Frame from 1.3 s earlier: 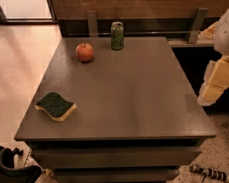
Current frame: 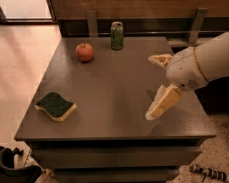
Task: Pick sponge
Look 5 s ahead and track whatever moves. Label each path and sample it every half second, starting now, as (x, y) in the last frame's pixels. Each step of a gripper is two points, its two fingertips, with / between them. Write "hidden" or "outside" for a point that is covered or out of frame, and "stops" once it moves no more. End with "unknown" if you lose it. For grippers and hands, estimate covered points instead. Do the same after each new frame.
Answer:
green and yellow sponge: (55, 107) (55, 107) (55, 107) (55, 107) (55, 107) (55, 107) (55, 107) (55, 107) (50, 110) (49, 111) (48, 112)
robot gripper: (149, 59)/(148, 117) (125, 63)/(119, 122) (112, 65)/(103, 124) (109, 66)/(99, 124) (96, 71)/(83, 126) (87, 76)/(73, 129) (79, 83)/(64, 134) (69, 90)/(55, 136) (59, 101)/(49, 124) (58, 102)/(49, 125) (57, 102)/(49, 125)

